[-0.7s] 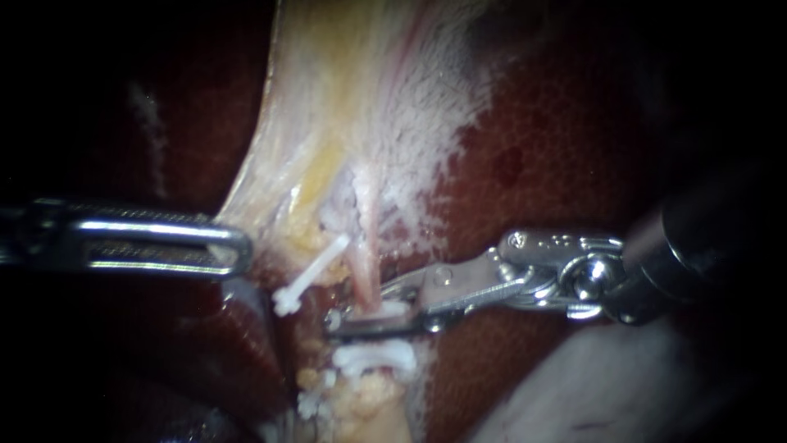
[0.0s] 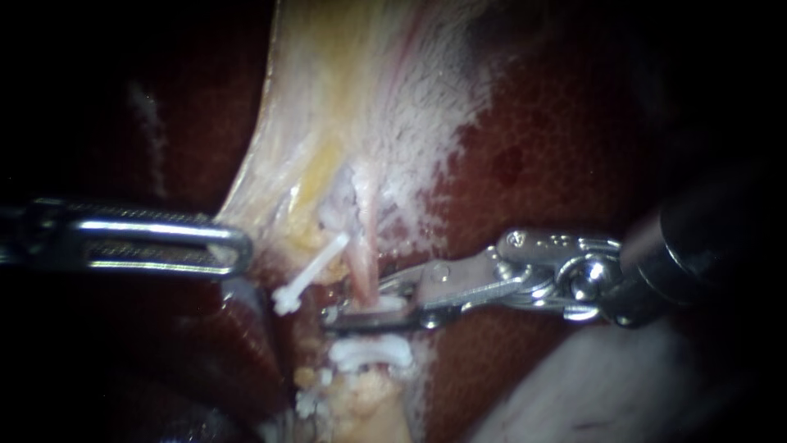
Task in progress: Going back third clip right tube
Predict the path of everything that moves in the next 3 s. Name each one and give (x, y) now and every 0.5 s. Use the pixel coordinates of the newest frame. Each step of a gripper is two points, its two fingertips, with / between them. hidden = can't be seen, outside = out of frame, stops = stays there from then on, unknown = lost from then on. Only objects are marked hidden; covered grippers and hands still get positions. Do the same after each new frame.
white surgical clip: (366, 309) (368, 305) (368, 306) (368, 304) (371, 300) (378, 299) (379, 299)
left gripper: (248, 244)/(245, 263) (248, 244)/(245, 263) (247, 244)/(243, 263) (247, 243)/(243, 263) (256, 242)/(251, 262) (290, 254)/(286, 274) (298, 257)/(293, 277)
right gripper: (327, 309)/(325, 326) (336, 287)/(331, 343) (389, 266)/(376, 333) (477, 227)/(474, 313) (484, 217)/(480, 303) stops

